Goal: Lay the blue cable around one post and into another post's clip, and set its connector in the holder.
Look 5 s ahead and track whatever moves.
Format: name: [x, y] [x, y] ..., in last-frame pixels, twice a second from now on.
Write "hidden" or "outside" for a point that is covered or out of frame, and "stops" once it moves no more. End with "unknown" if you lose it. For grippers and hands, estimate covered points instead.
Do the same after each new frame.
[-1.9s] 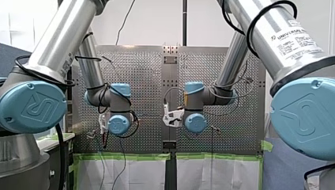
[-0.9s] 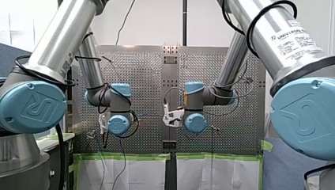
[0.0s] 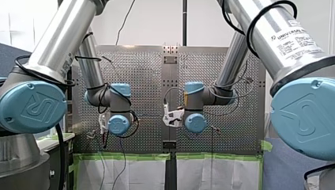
blue cable: [122, 149] [122, 149] [120, 151] [121, 151] [121, 151] [122, 150] [121, 138] [120, 126] [116, 114] [111, 106] [100, 100]
robot's left gripper: [132, 116] [132, 116] [130, 121] [130, 122] [130, 122] [132, 118] [130, 108] [127, 93] [121, 84] [115, 71] [102, 58]
robot's right gripper: [182, 113] [182, 113] [182, 113] [181, 113] [177, 127] [178, 125] [173, 107] [171, 82] [170, 57] [168, 45] [161, 50]

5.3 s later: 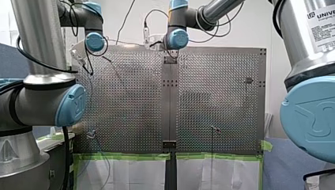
blue cable: [92, 96] [90, 95] [89, 93] [87, 92] [87, 96] [86, 99] [87, 101] [89, 103] [92, 105] [95, 105] [95, 105]
robot's left gripper: [95, 45] [96, 39] [96, 39] [94, 38] [91, 43] [89, 51] [90, 57] [92, 66] [96, 70] [101, 68] [99, 67]
robot's right gripper: [158, 45] [148, 45] [147, 42] [145, 44] [142, 49] [142, 47] [143, 47] [143, 53] [145, 57] [146, 59] [147, 60]

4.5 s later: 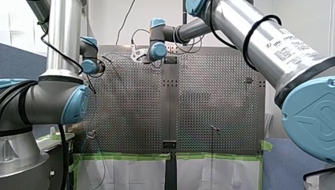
blue cable: [95, 105] [95, 105] [94, 106] [95, 104] [97, 100] [99, 94] [107, 88] [114, 84] [116, 85] [122, 83] [127, 83]
robot's left gripper: [101, 68] [99, 67] [97, 72] [97, 76] [99, 79] stops
robot's right gripper: [146, 59] [147, 60] [151, 64] [159, 69] [170, 72] [184, 80] [198, 96] [217, 109] [212, 100] [221, 109] [234, 118]

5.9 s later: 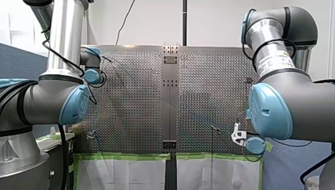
blue cable: [136, 83] [141, 87] [142, 93] [140, 100] [139, 103] [139, 101] [139, 100] stops
robot's left gripper: [100, 79] [101, 79] [101, 79] [101, 79] [101, 79] [101, 79] [100, 80] [97, 80] [101, 77] [106, 75] [103, 73]
robot's right gripper: [255, 137] [260, 142] [261, 148] [255, 160] [250, 159] [248, 148] [247, 132] [247, 118] stops

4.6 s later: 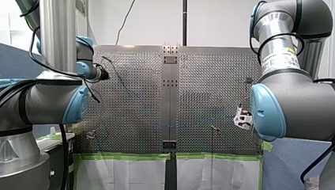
blue cable: [138, 99] [138, 98] [137, 97] [136, 96] [135, 95] [134, 94] [133, 93] stops
robot's left gripper: [106, 75] [102, 73] [97, 74] [91, 65] [87, 63] [91, 65] [95, 55] [101, 53] [104, 51] [103, 53] [99, 54]

